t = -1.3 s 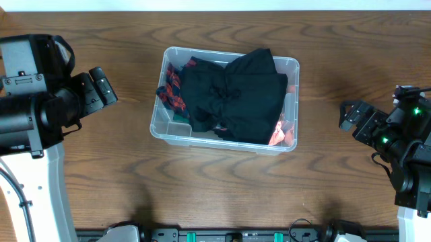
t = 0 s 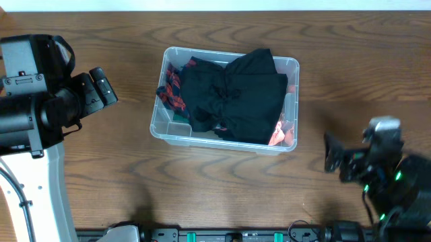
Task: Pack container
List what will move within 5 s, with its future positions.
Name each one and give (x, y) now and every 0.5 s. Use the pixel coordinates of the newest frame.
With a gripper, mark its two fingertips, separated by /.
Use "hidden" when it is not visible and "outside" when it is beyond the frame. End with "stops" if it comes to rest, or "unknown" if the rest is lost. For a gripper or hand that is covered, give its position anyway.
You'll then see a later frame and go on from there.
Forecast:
robot's left gripper: (65, 91)/(108, 75) (65, 91)/(108, 75) (65, 91)/(108, 75) (65, 91)/(109, 75) (65, 92)/(109, 75) (49, 100)/(103, 89) (80, 135)/(128, 132) (111, 148)/(149, 149) (123, 153)/(158, 156) (126, 156)/(160, 158) (126, 156)/(160, 158)
robot's right gripper: (327, 135)/(368, 131) (307, 164)/(342, 158) (301, 169)/(333, 163) stops

